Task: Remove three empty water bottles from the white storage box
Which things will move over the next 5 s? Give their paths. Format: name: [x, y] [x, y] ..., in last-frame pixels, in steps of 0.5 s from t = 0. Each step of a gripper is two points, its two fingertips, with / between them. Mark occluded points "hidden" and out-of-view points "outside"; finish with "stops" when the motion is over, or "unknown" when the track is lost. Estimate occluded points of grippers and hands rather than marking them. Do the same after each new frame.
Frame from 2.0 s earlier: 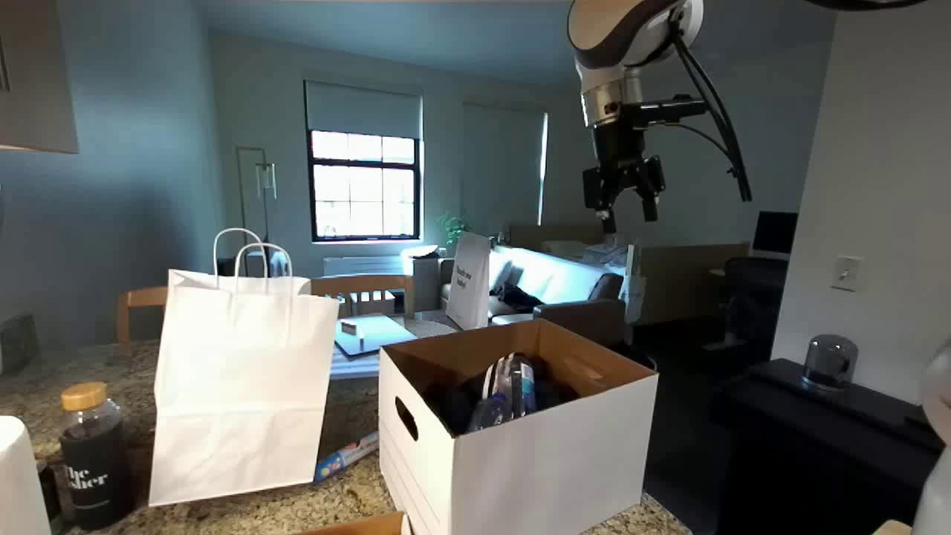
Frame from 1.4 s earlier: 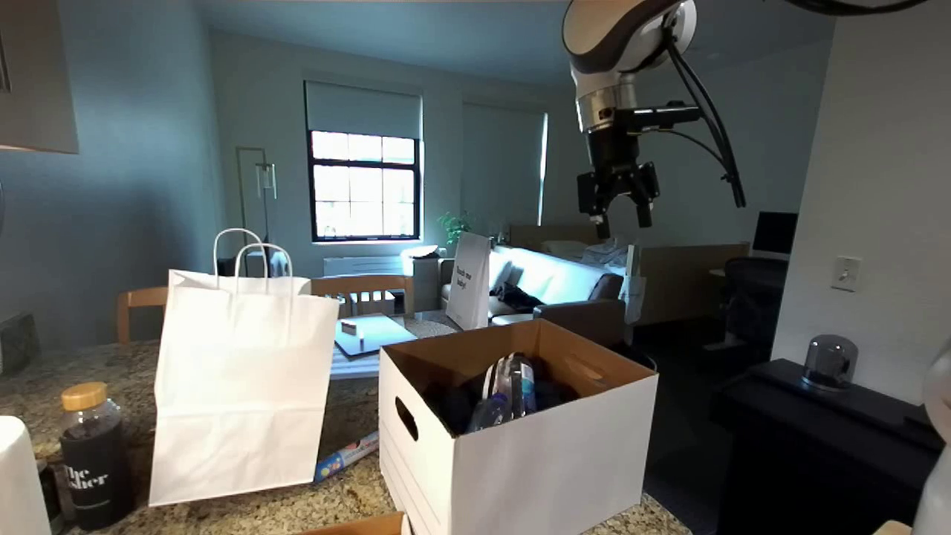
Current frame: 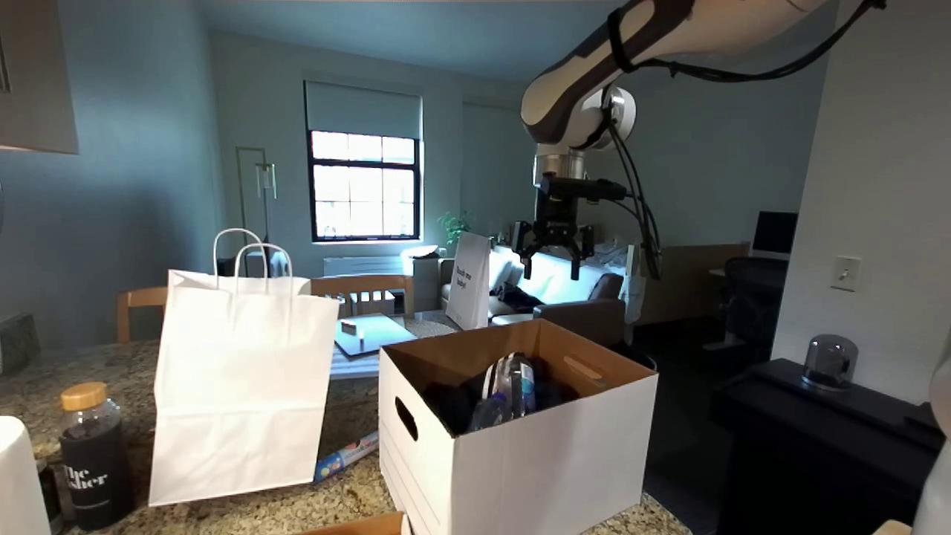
gripper: [573, 280]/[529, 280] [562, 350]/[519, 356] [562, 360]/[526, 376] [562, 361]/[534, 378] [545, 375]/[520, 390] [525, 385]/[497, 397] [516, 380]/[485, 389] [518, 382]/[486, 390] [509, 387]/[478, 395] [497, 393]/[468, 402] [501, 393]/[479, 400]

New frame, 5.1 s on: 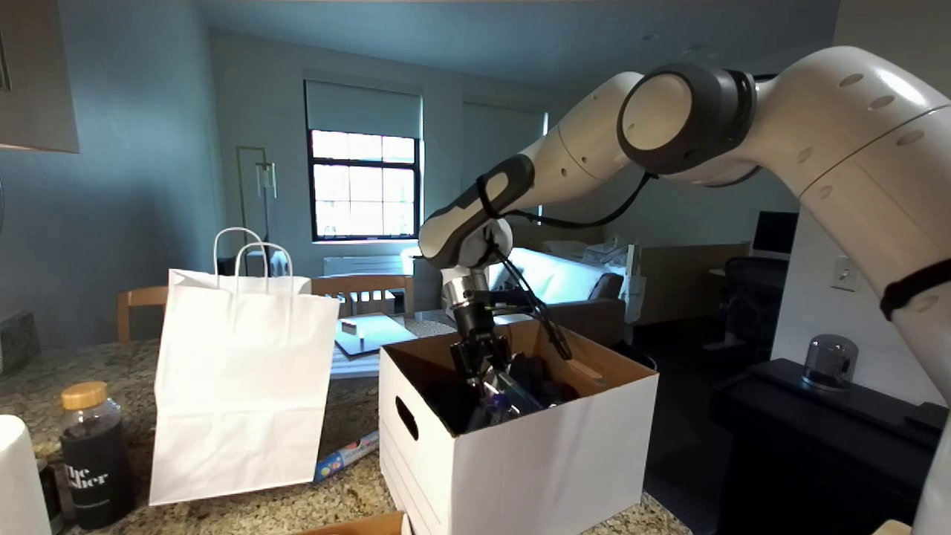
clear plastic water bottle with blue cap: [516, 398] [531, 368] [493, 341] [448, 318] [381, 325] [354, 341] [325, 405] [290, 491] hidden hidden hidden
gripper: [505, 390]/[483, 398] [517, 351]/[497, 359] [507, 297]/[486, 305] [441, 290]/[414, 300] [369, 296]/[331, 315] [340, 302]/[301, 329] [300, 350]/[256, 385] [266, 447]/[212, 488] outside [286, 529]/outside [308, 413]/[250, 450]

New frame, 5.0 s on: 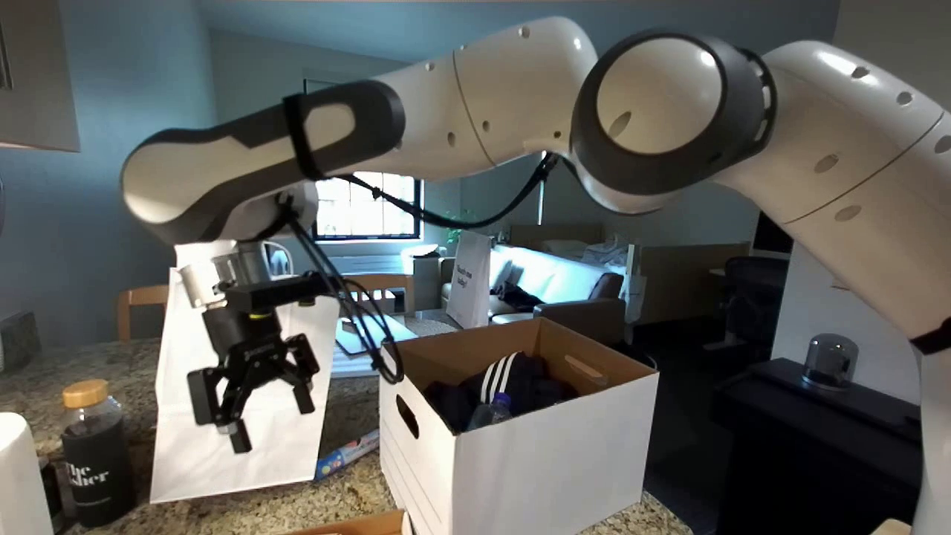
gripper: [308, 413]/[250, 450] [368, 323]/[321, 337] [460, 297]/[416, 300] [525, 303]/[480, 301] [529, 307]/[483, 305] [542, 346]/[500, 359] [521, 377]/[481, 388] [504, 383]/[461, 385] [506, 381]/[463, 382] [511, 389]/[468, 390] [516, 410]/[471, 413]

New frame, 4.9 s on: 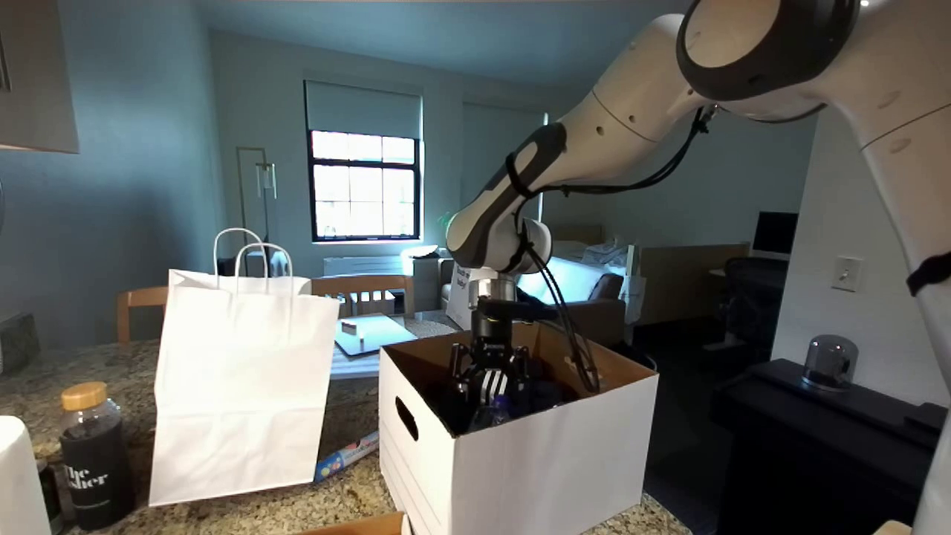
clear plastic water bottle with blue cap: [486, 428] [486, 429] [481, 428] [474, 420] [477, 419] [486, 427] [486, 427] [486, 426] [484, 422] [474, 417] [465, 405]
gripper: [513, 405]/[469, 408] [511, 417]/[473, 421] [505, 416]/[470, 420] [490, 393]/[456, 395] [472, 331]/[440, 325] [491, 348]/[459, 342] [506, 379]/[462, 374] [508, 407]/[463, 404] [499, 416]/[467, 416] [485, 411]/[461, 411] [476, 396]/[451, 395]

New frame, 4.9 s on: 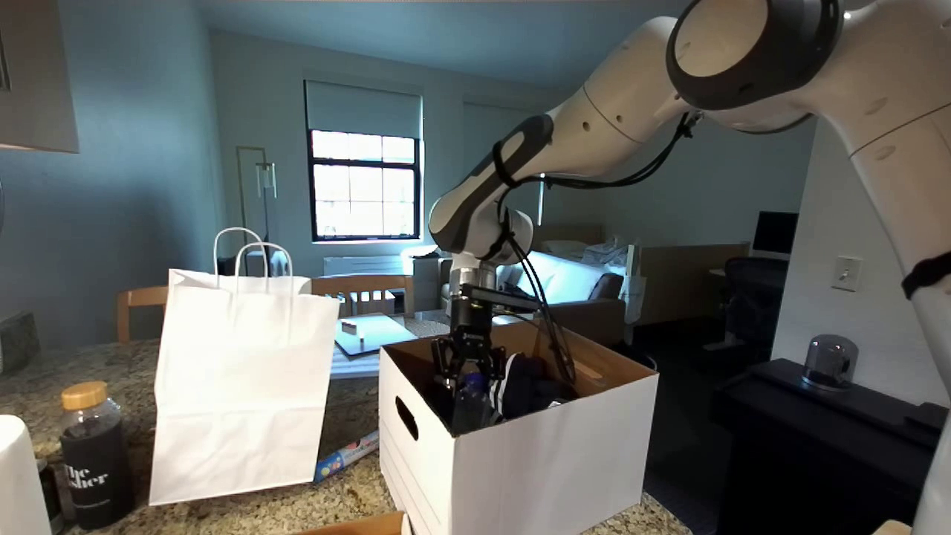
clear plastic water bottle with blue cap: [470, 413] [451, 382] [426, 351] [400, 320] [367, 305] [309, 413] [280, 501] [269, 529] hidden hidden hidden
gripper: [479, 404]/[455, 404] [466, 362]/[442, 360] [451, 313]/[429, 309] [441, 281]/[419, 275] [401, 272]/[375, 262] [346, 376]/[312, 372] [314, 466]/[277, 467] outside [286, 519]/outside [288, 410]/[204, 423] [374, 285]/[310, 272]

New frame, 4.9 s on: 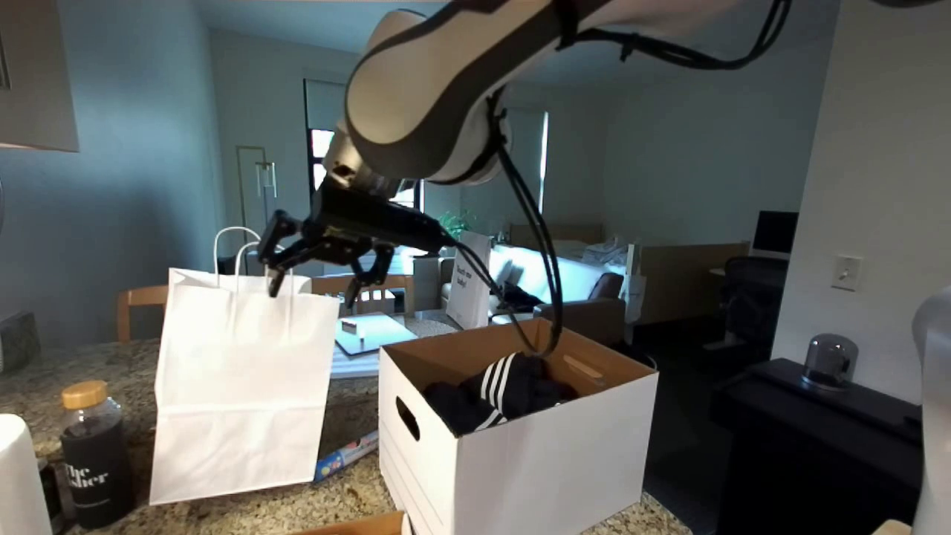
gripper: [344, 306]/[275, 296] [446, 256]/[392, 241] [514, 283]/[465, 277] [535, 331]/[487, 337] [528, 364]/[482, 374] [515, 365]/[470, 373] [492, 363]/[447, 370] [463, 364]/[417, 367] [454, 362]/[407, 361] [467, 346]/[421, 345] [517, 352]/[474, 357]

